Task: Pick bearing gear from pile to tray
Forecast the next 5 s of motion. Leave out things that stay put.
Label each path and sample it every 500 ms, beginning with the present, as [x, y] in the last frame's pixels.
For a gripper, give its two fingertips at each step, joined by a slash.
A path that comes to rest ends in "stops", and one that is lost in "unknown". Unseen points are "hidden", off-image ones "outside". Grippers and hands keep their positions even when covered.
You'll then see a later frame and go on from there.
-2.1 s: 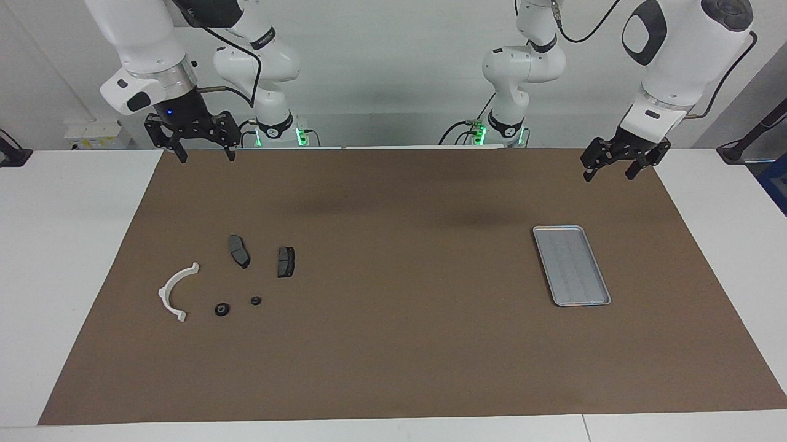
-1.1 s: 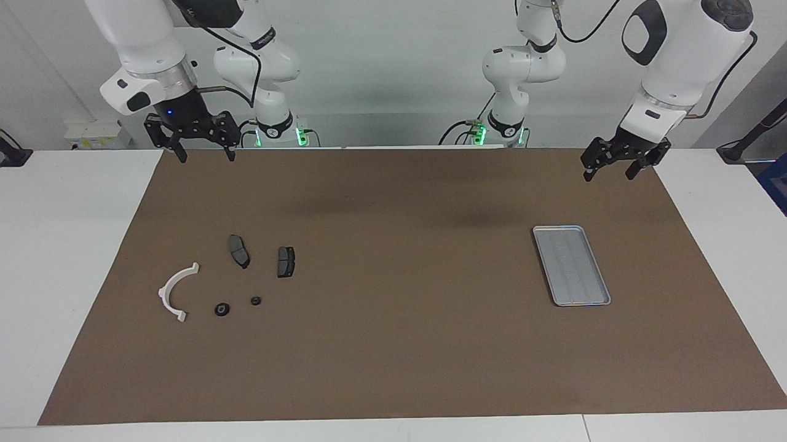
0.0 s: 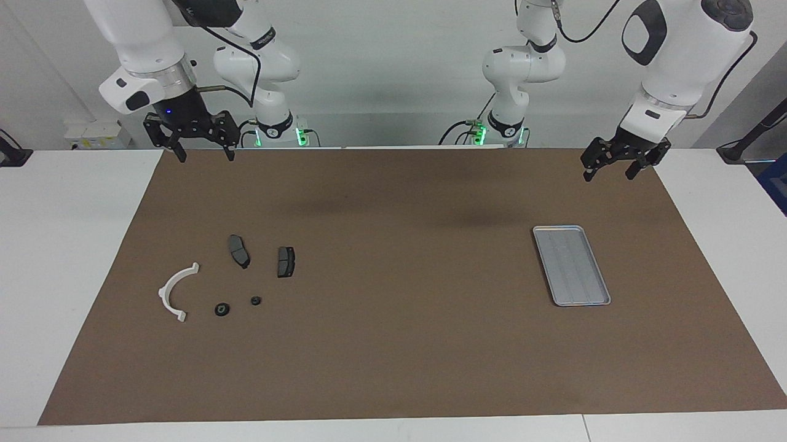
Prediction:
robot's right gripper: [185, 159]/[230, 158] [185, 165]/[230, 164] [194, 197]/[236, 197] [199, 240]/[238, 242] [214, 263]/[251, 267] [225, 277]/[258, 286] [232, 290]/[262, 303] [235, 290]/[266, 302] [235, 295]/[266, 308] [238, 297]/[264, 312] [242, 300]/[263, 311]

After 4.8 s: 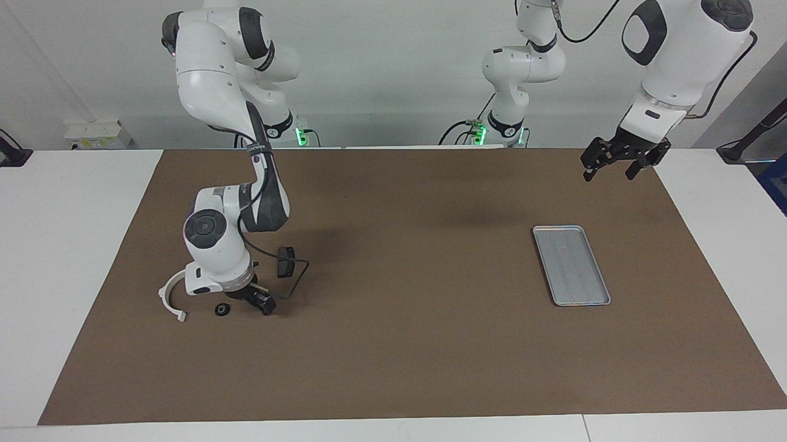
robot's right gripper: [241, 298]/[264, 311] [249, 303]/[261, 310] [255, 302]/[262, 307] [255, 295]/[262, 299] [250, 257]/[258, 261] [298, 211]/[306, 214] [370, 189]/[377, 194] [403, 195]/[410, 200] [407, 211]/[413, 216] [407, 226]/[414, 230] [409, 227]/[415, 231]

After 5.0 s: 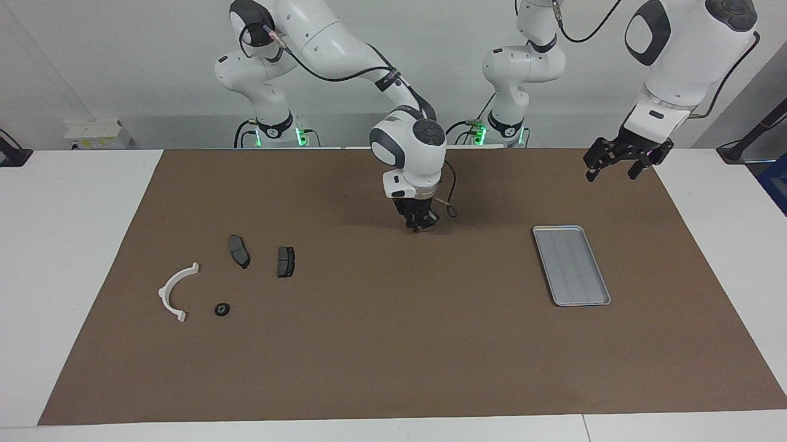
robot's left gripper: [593, 178]/[632, 176] [594, 178]/[632, 175] [595, 181]/[633, 177] [581, 185]/[618, 181] [483, 215]/[519, 210] [432, 233]/[465, 227] [406, 235]/[437, 228] [403, 231]/[432, 225] [400, 230]/[430, 225] [401, 222]/[430, 218] [398, 223]/[428, 219]
robot's right gripper: [409, 227]/[415, 231] [408, 226]/[417, 232] [398, 218]/[423, 235] [358, 216]/[388, 232] [273, 228]/[312, 235] [196, 246]/[238, 249] [189, 274]/[225, 281] [200, 288]/[232, 299] [204, 298]/[236, 309] [205, 301]/[236, 313] [210, 306]/[236, 316]

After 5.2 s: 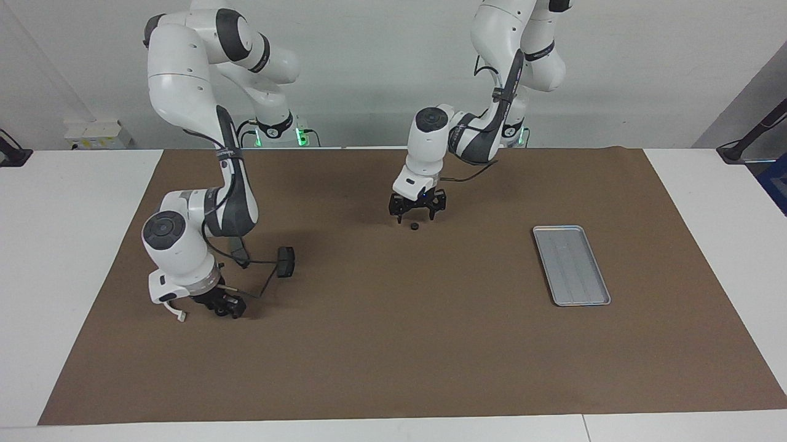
small black bearing gear: [414, 226] [414, 226] [414, 226] [414, 226] [414, 226] [414, 226] [414, 226] [455, 239] [543, 253] [572, 250] [565, 244]
robot's left gripper: [399, 223]/[429, 219] [402, 225]/[431, 222] [404, 228]/[431, 225] [402, 231]/[430, 228] [403, 230]/[429, 227] [405, 231]/[426, 228] [411, 231]/[418, 230] [437, 242]/[445, 241] [558, 260]/[566, 259] [571, 253]/[579, 253] [561, 247]/[569, 246]
robot's right gripper: [211, 307]/[235, 316] [216, 310]/[227, 315] [215, 306]/[227, 311] [208, 294]/[221, 299] [198, 271]/[211, 275] [205, 252]/[219, 257] [208, 235]/[222, 239] [213, 225]/[228, 229] [230, 223]/[245, 228] [289, 217]/[302, 222] [341, 210]/[353, 216]

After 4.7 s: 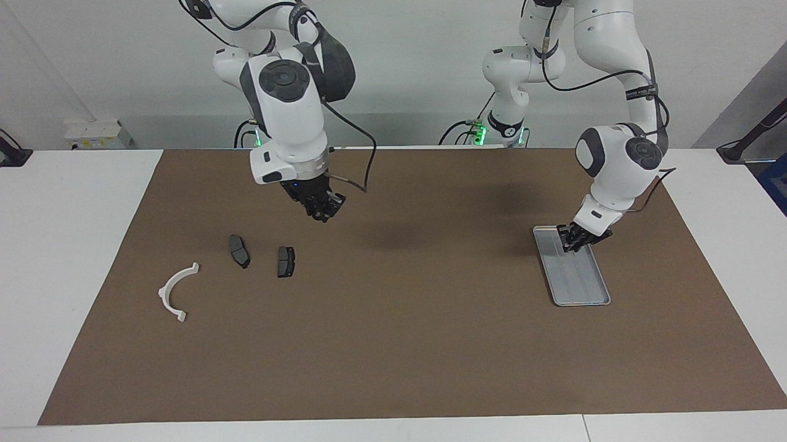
robot's left gripper: [567, 250]/[575, 250] [560, 246]/[567, 246] [556, 246]/[564, 246] [556, 246]/[563, 246] [549, 245]/[571, 245] [549, 248]/[572, 248] [543, 250]/[566, 250] [529, 253]/[555, 252] [457, 248]/[483, 245] [409, 243]/[435, 239] [404, 239]/[429, 235]
robot's right gripper: [311, 214]/[323, 219] [357, 209]/[369, 216] [381, 213]/[392, 220] [396, 220]/[407, 226] [408, 232]/[417, 238] [409, 234]/[418, 240] [405, 232]/[420, 242] [371, 250]/[395, 270] [317, 257]/[347, 273] [260, 264]/[297, 270] [220, 270]/[261, 270]

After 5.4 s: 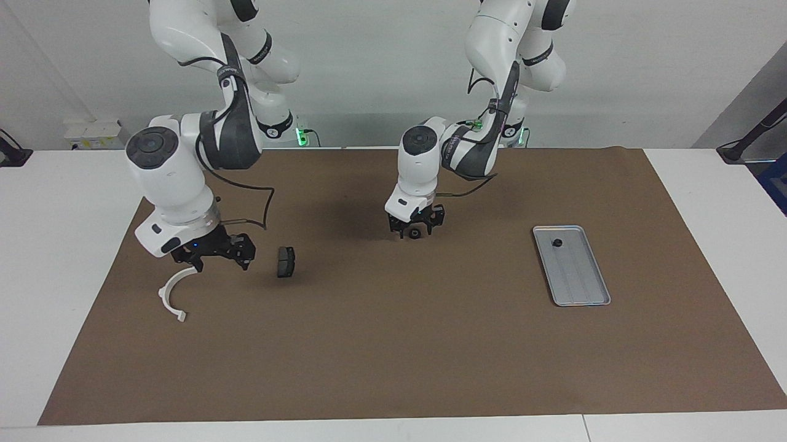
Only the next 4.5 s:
large black bearing gear: [414, 233] [414, 233] [414, 233] [414, 233] [414, 233] [425, 236] [479, 249] [555, 259] [577, 260] [575, 266]
robot's left gripper: [401, 235]/[426, 232] [400, 237]/[425, 234] [400, 236]/[425, 233] [401, 236]/[425, 234] [406, 237]/[421, 235] [410, 238]/[421, 237] [483, 255]/[495, 253] [558, 263]/[571, 262] [571, 263]/[583, 263] [571, 272]/[583, 271]
robot's right gripper: [190, 265]/[232, 263] [177, 257]/[221, 256] [179, 255]/[223, 253] [196, 245]/[241, 241] [188, 207]/[233, 204] [183, 193]/[229, 190] [182, 189]/[226, 187] [179, 191]/[222, 190] [176, 188]/[220, 188] [175, 185]/[221, 185]

